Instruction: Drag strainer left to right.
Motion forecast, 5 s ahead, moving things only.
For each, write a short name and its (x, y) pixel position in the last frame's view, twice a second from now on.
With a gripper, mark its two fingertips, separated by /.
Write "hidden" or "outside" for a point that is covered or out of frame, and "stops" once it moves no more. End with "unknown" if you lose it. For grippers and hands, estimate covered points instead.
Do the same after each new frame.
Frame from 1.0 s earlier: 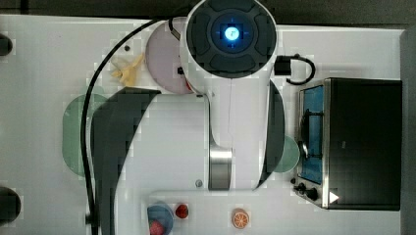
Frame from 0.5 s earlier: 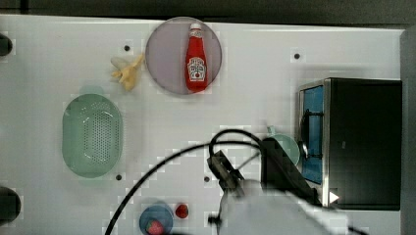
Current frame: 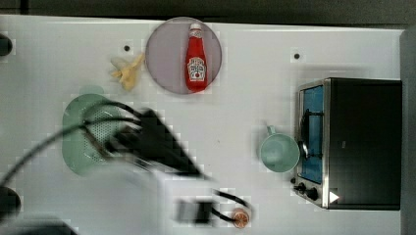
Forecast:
green oval strainer: (92, 134) (92, 134) (92, 134) (92, 134) (93, 134) (95, 133) (100, 135) (116, 138) (140, 137) (163, 134) (174, 136)
gripper: (171, 185)/(139, 143) (91, 175)/(73, 143) (70, 173)/(60, 142) (93, 162)/(89, 135) (116, 146)/(117, 120) (118, 144)/(119, 118) (122, 148)/(123, 122) (138, 149)/(139, 123) (162, 150)/(163, 124) (183, 147)/(185, 121) (195, 147)/(194, 121)

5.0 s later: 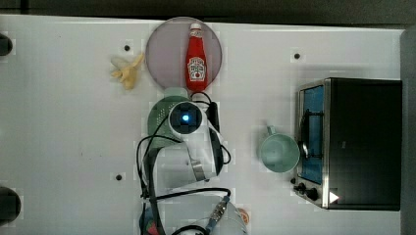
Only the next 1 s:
green oval strainer: (175, 136) (197, 137) (220, 137)
gripper: (197, 147)/(196, 121) (218, 143)/(217, 117) (238, 150)/(239, 123)

